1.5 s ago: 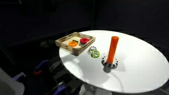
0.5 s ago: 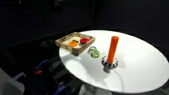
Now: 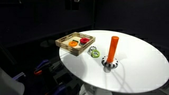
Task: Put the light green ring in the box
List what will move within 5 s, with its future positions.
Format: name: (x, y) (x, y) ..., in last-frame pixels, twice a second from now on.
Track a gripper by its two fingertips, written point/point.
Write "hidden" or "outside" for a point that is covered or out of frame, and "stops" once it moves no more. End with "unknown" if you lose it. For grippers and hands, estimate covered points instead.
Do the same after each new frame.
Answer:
gripper: (75, 11)/(68, 11) (87, 16)/(80, 14) (92, 27)/(87, 22) (92, 27)/(87, 23) (96, 32)/(90, 27) (98, 40)/(93, 34) (98, 46)/(93, 40) (97, 50)/(93, 44) (96, 52)/(92, 47) (96, 52)/(94, 49) (95, 50)/(95, 49)

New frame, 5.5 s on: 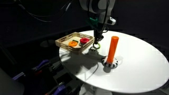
light green ring: (97, 46) (95, 43) (93, 39) (91, 36) (88, 38) (85, 39) stops
gripper: (96, 44)/(95, 43) (93, 37)/(93, 36) (93, 36)/(92, 35) (90, 35)/(90, 34) (86, 34)/(85, 33) (84, 37)/(83, 36) (84, 38)/(82, 36) (86, 36)/(80, 34) (86, 34)/(80, 31) (86, 30)/(79, 27) (87, 23)/(80, 20)

